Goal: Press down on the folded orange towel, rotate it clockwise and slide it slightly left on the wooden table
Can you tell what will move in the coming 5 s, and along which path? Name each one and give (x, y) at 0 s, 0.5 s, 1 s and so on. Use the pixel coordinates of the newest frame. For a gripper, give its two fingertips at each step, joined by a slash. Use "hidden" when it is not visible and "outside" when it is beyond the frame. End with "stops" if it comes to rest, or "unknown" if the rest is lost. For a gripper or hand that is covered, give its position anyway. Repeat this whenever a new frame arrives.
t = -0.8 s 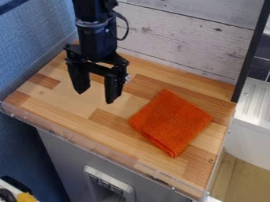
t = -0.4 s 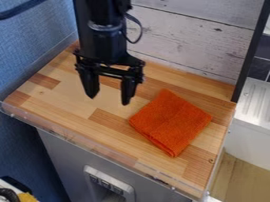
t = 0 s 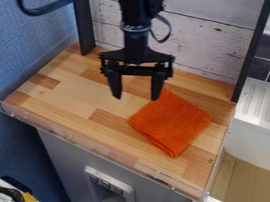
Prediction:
folded orange towel: (170, 121) (170, 121) (170, 121) (170, 121) (170, 121) (168, 121) (163, 118) (157, 113) (151, 110) (145, 109) (142, 108)
black robot gripper: (118, 98)/(154, 100) (141, 103)/(167, 104) (163, 108)/(179, 107) (183, 112)/(190, 111) (186, 117)/(191, 116) (181, 123)/(186, 122) (173, 124)/(179, 124) (165, 121)/(170, 121) (155, 118)/(160, 120) (149, 116)/(154, 117) (146, 115)/(150, 116)

